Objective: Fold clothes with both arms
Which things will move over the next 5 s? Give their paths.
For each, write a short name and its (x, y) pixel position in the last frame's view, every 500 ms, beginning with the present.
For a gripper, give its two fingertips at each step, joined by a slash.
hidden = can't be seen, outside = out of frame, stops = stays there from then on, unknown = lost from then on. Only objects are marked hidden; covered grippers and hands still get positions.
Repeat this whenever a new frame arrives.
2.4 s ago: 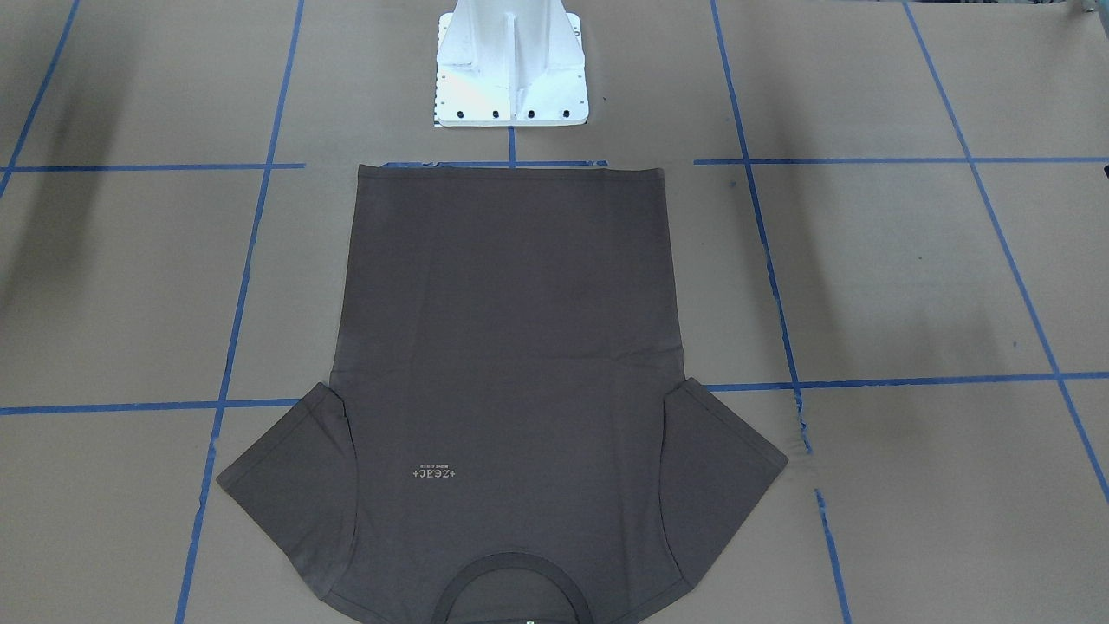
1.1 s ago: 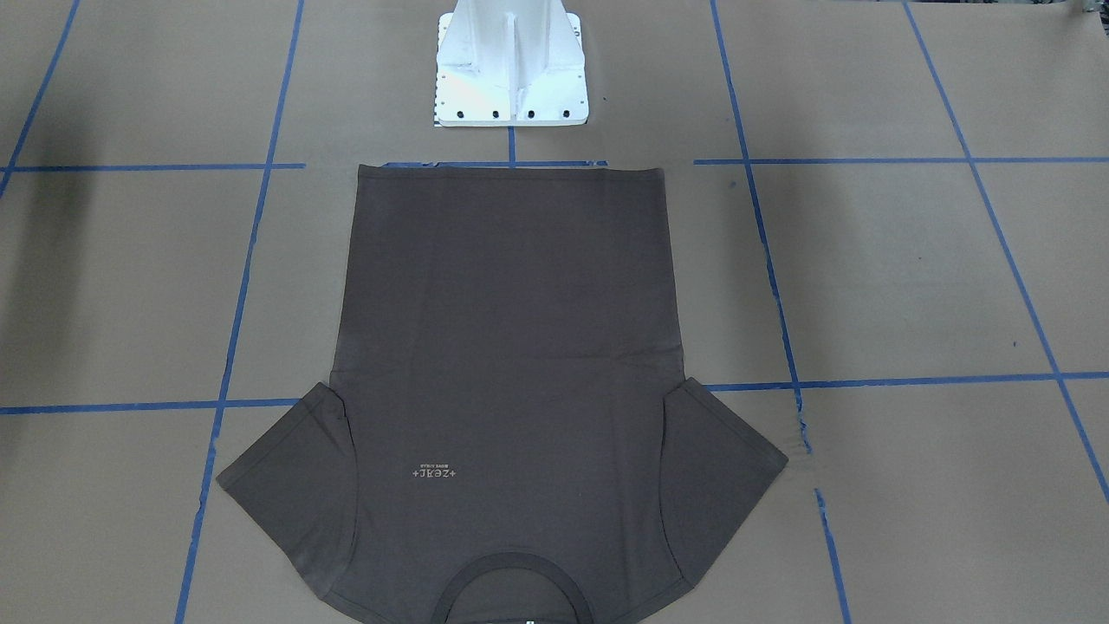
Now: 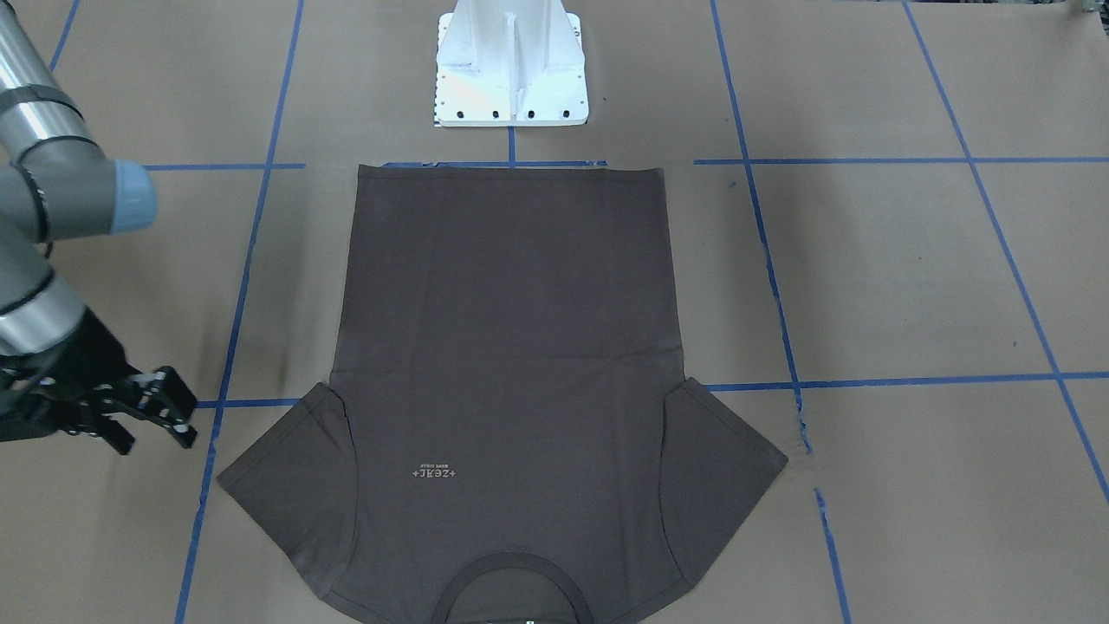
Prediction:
robot's left gripper: outside outside outside outside outside outside outside outside outside outside outside/(1053, 301)
robot's right gripper: (188, 440)/(125, 447) (241, 466)/(194, 471) (251, 469)/(207, 472) (251, 470)/(208, 473) (253, 472)/(212, 475) (255, 478)/(220, 480) (256, 484)/(254, 485) (342, 475)/(341, 475) (417, 469)/(396, 467) (422, 456)/(353, 454) (232, 431)/(149, 444)

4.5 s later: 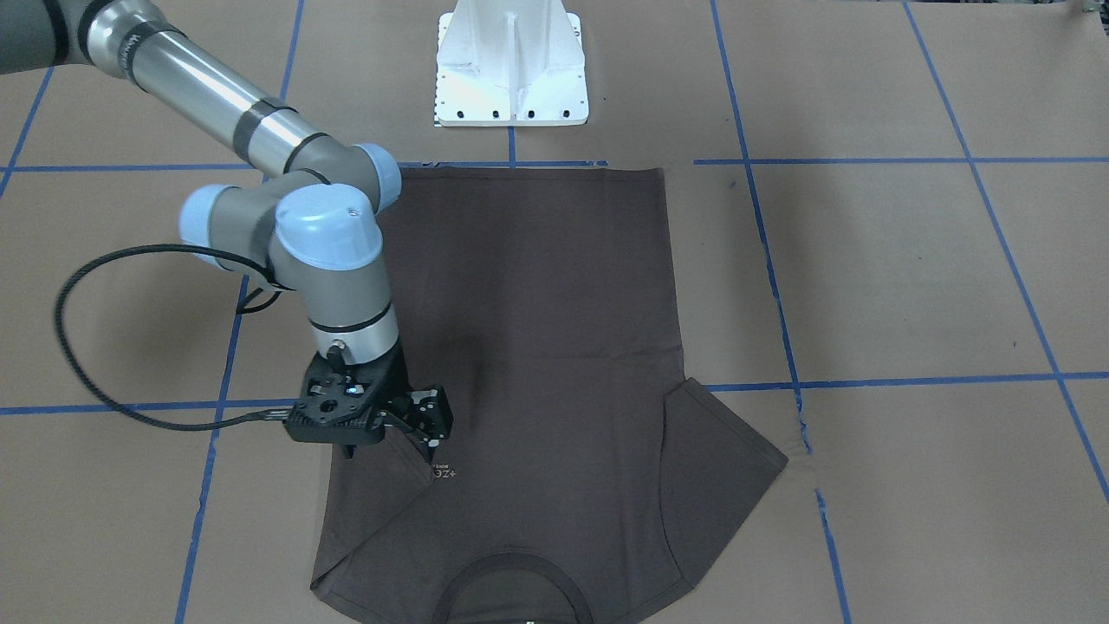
robot's left gripper: outside outside/(1058, 297) (949, 403)/(890, 388) (824, 460)/(778, 457) (806, 469)/(767, 468) (799, 465)/(763, 465) (795, 463)/(760, 462) (776, 466)/(775, 466) (733, 463)/(732, 463) (655, 448)/(654, 448) (657, 449)/(628, 451)
robot's right gripper: (426, 457)/(359, 454) (245, 433)/(163, 445) (36, 386)/outside outside stops

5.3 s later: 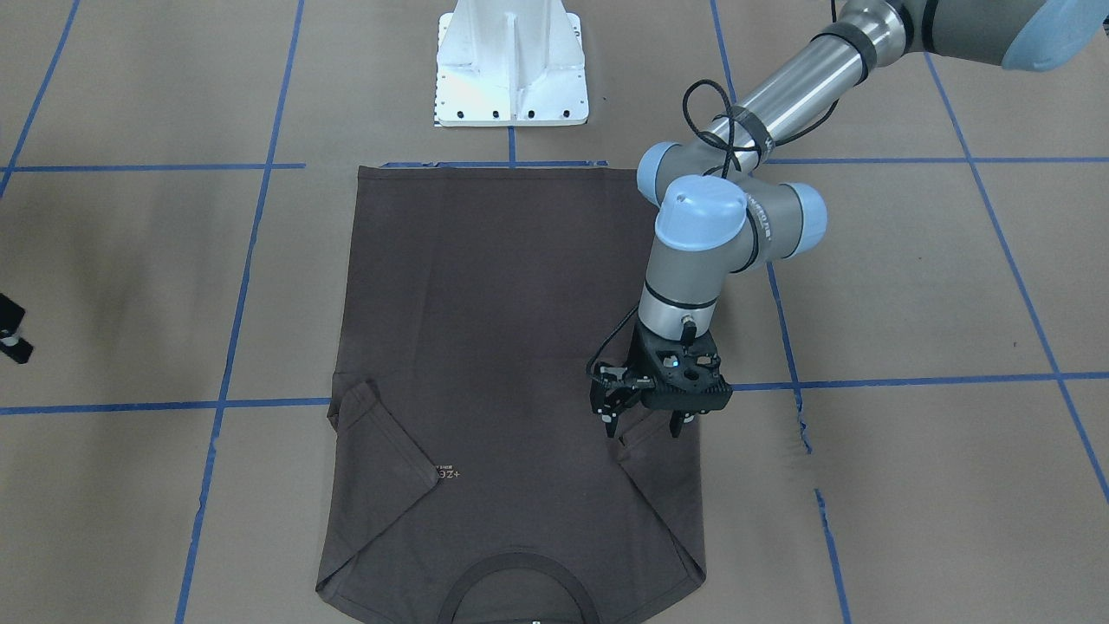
robot's left gripper: (666, 433)/(615, 432) (684, 322)/(620, 309) (670, 230)/(615, 216) (680, 197)/(631, 189) (671, 183)/(640, 180) (667, 176)/(641, 174) (653, 175)/(652, 175) stops
robot's right gripper: (30, 358)/outside (182, 273)/(117, 279) (308, 182)/(252, 183) (346, 155)/(293, 157) (347, 154)/(294, 156) (347, 154)/(294, 156) (347, 154)/(294, 156) (349, 155)/(303, 154) (361, 158)/(323, 155) (371, 167)/(339, 165) (372, 166)/(347, 165)

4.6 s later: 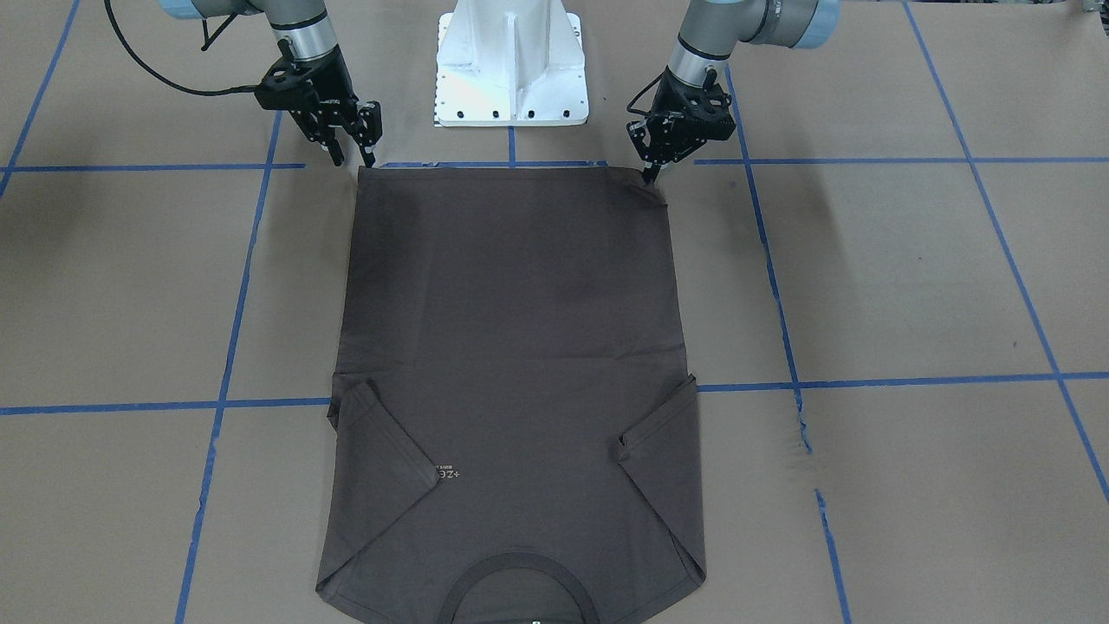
dark brown T-shirt: (513, 400) (513, 400) (513, 400) (513, 384) (515, 329) (516, 274) (520, 312) (525, 368) (528, 372) stops
robot's left gripper: (647, 181)/(647, 181) (648, 182)/(648, 182) (650, 182)/(649, 182) (650, 180)/(649, 180) (656, 92)/(655, 92) (659, 38)/(659, 37) (696, 143)/(695, 143) (714, 282)/(713, 282) (703, 399)/(702, 399) (717, 437)/(716, 437) (734, 432)/(720, 432)
robot's right gripper: (372, 167)/(341, 165) (373, 166)/(348, 165) (370, 168)/(366, 168) (364, 171)/(364, 171) (347, 106)/(347, 106) (325, 46)/(325, 46) (322, 135)/(322, 135) (316, 284)/(316, 284) (349, 407)/(349, 407) (346, 449)/(346, 449) (355, 453)/(338, 448)

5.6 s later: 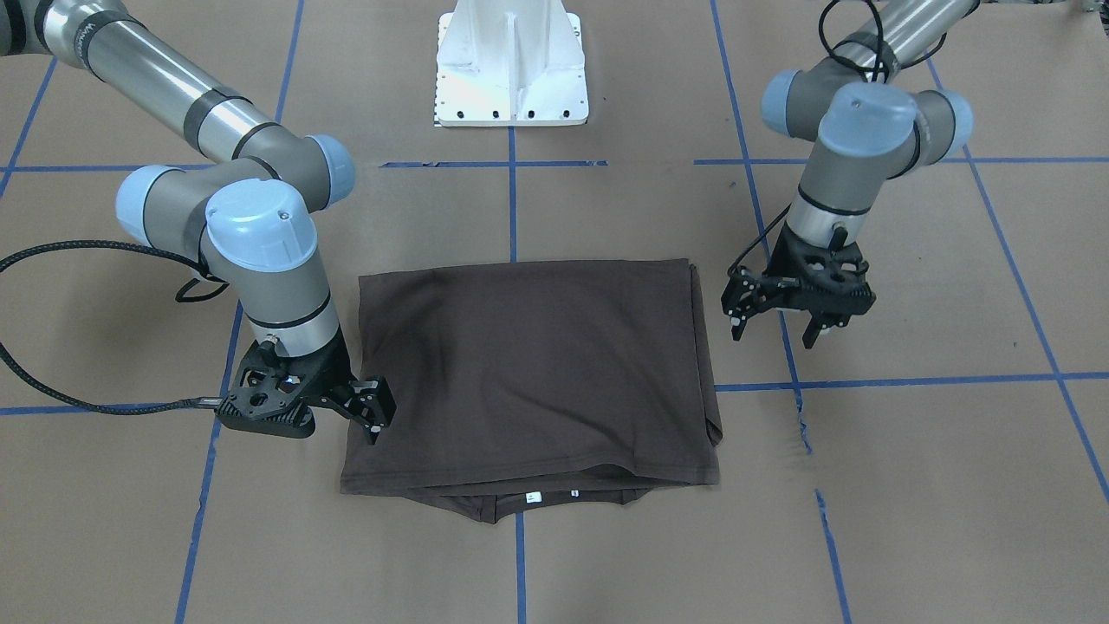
dark brown T-shirt: (534, 383) (534, 383) (534, 383) (534, 383) (537, 381) (591, 393) (646, 431) (688, 465) stops
robot's left gripper: (797, 348)/(737, 341) (730, 283)/(691, 282) (699, 272)/(675, 272) (692, 270)/(674, 270) (689, 269)/(687, 269) (781, 335)/(780, 335) (849, 501)/(847, 502) (898, 572)/(893, 572) (929, 547)/(858, 538) (934, 538)/(853, 527) (935, 537)/(855, 526)
robot's right gripper: (373, 439)/(304, 429) (369, 430)/(300, 422) (368, 429)/(298, 421) (363, 425)/(294, 417) (362, 423)/(293, 415) (364, 423)/(295, 414) (366, 409)/(297, 402) (375, 381)/(307, 375) (456, 411)/(396, 401) (543, 439)/(488, 428) (563, 446)/(513, 436)

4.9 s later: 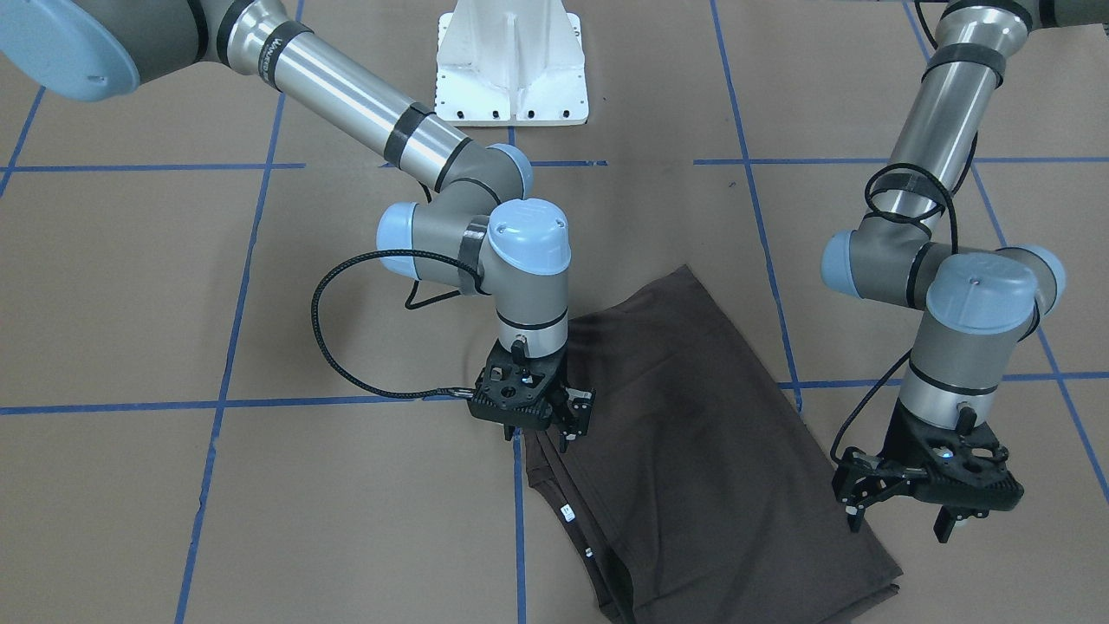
dark brown T-shirt: (688, 465) (688, 465) (688, 465) (688, 465) (688, 465) (682, 462) (636, 441) (590, 419) (561, 400) (541, 381) (521, 363)
robot's left gripper: (934, 537)/(854, 527) (936, 535)/(856, 525) (938, 533)/(858, 524) (939, 533)/(859, 523) (940, 533)/(861, 524) (940, 533)/(861, 524) (939, 533)/(859, 523) (927, 532)/(846, 520) (915, 529)/(835, 516) (858, 478)/(787, 460) (725, 313)/(672, 297)
robot's right gripper: (563, 446)/(511, 435) (561, 442)/(515, 436) (555, 440)/(520, 437) (553, 438)/(519, 436) (550, 436)/(522, 434) (539, 434)/(536, 434) (540, 418)/(539, 417) (475, 345)/(473, 345) (415, 262)/(414, 262) (402, 236)/(375, 239) (397, 194)/(342, 204)

